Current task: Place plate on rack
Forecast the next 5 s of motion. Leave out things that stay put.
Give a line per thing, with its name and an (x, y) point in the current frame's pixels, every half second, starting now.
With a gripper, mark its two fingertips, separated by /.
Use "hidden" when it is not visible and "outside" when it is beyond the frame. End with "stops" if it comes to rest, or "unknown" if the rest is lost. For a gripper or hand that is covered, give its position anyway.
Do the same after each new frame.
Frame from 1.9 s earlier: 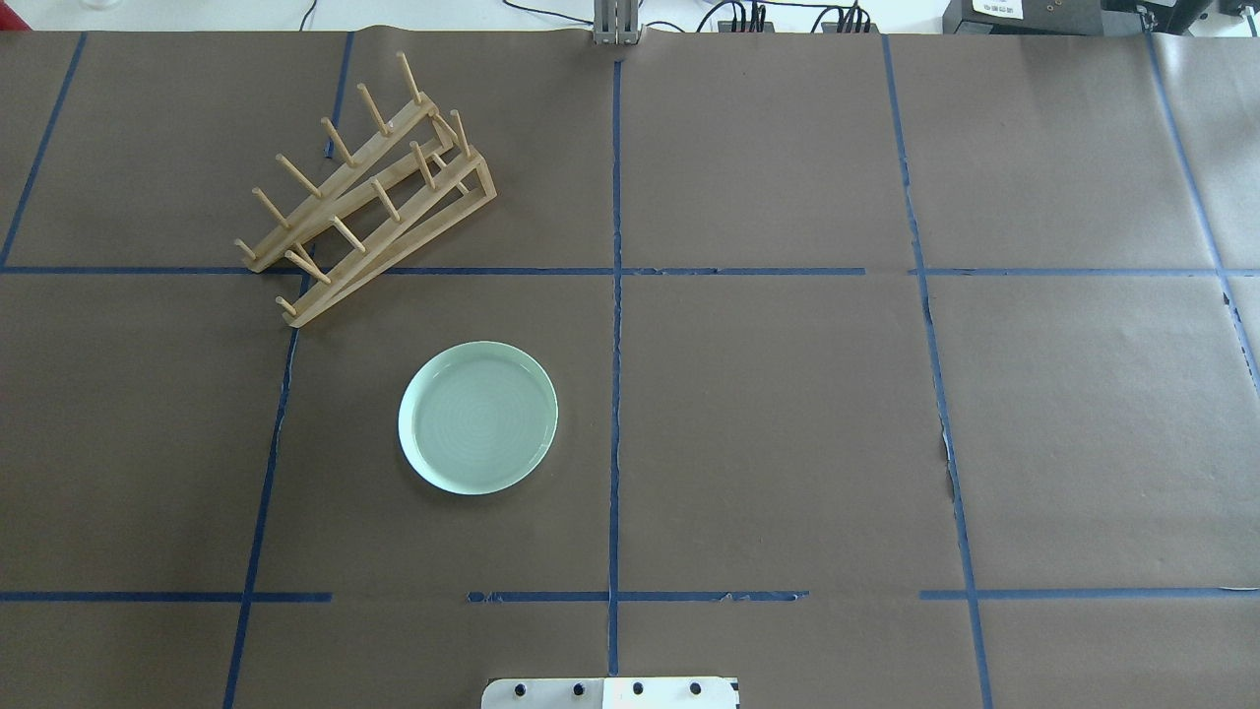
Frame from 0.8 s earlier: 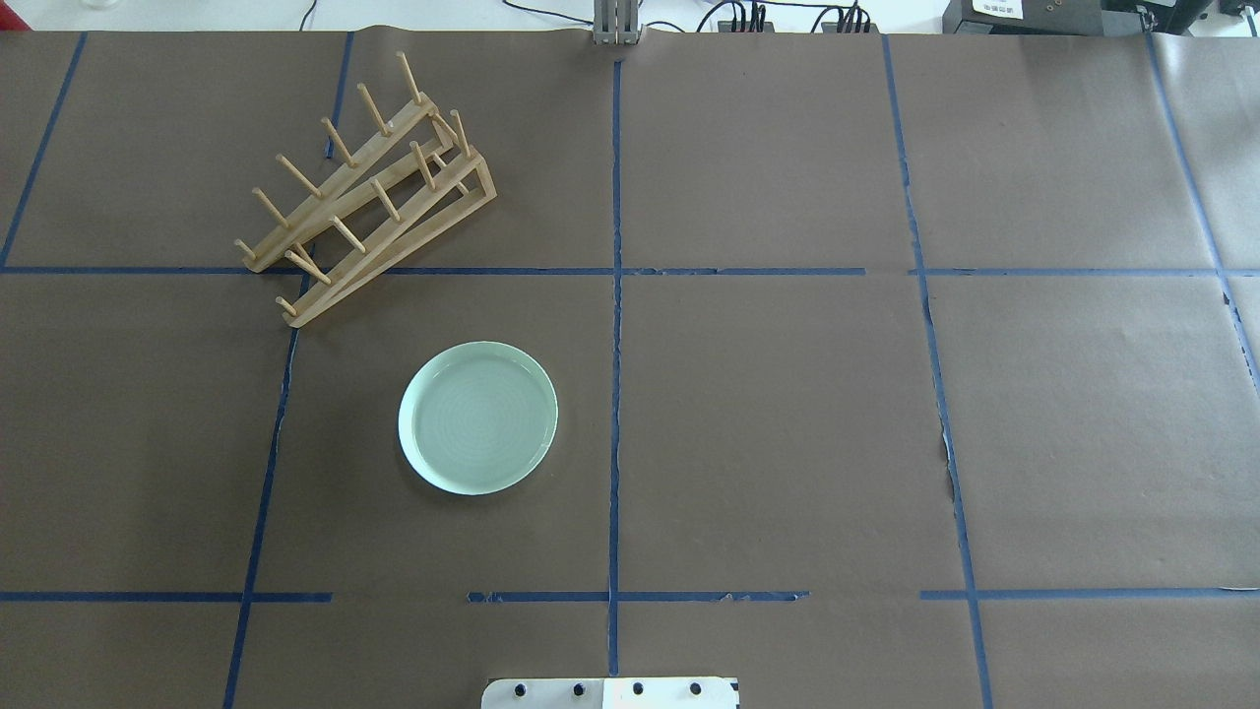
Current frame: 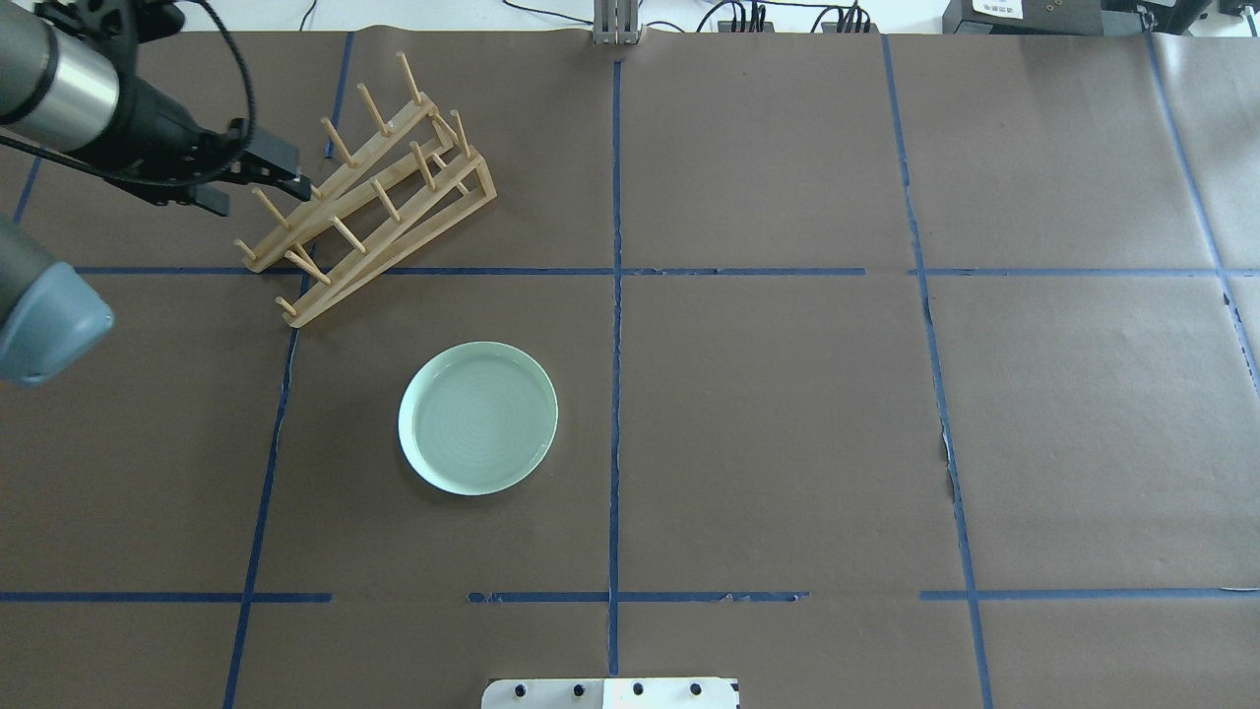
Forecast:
pale green plate: (478, 418) (478, 418) (478, 418) (478, 418) (478, 418) (478, 418) (478, 418) (502, 384) (531, 279) (518, 122) (443, 51)
robot's left gripper: (227, 205)/(303, 193) (392, 275)/(477, 255) (485, 354)/(561, 336) (524, 392)/(583, 378) (536, 410)/(575, 400) (535, 424)/(566, 417) (545, 422)/(549, 421) (571, 382)/(573, 382) (611, 227)/(614, 225) (551, 19)/(552, 17) outside

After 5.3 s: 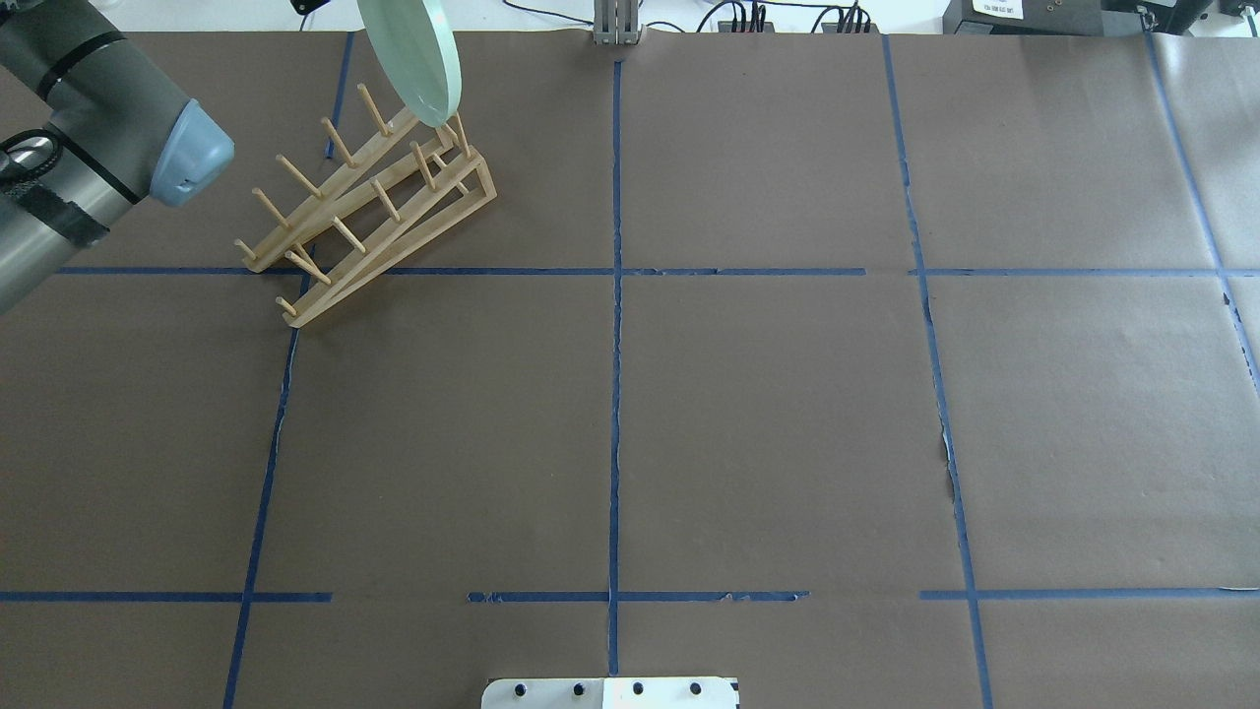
pale green plate: (409, 33) (391, 24) (383, 27) (390, 60) (400, 75) (410, 90) stops
robot's left gripper: outside outside outside outside (409, 25)/(410, 23) (400, 50)/(407, 29) (339, 121)/(375, 63) (162, 155)/(233, 131) outside outside outside

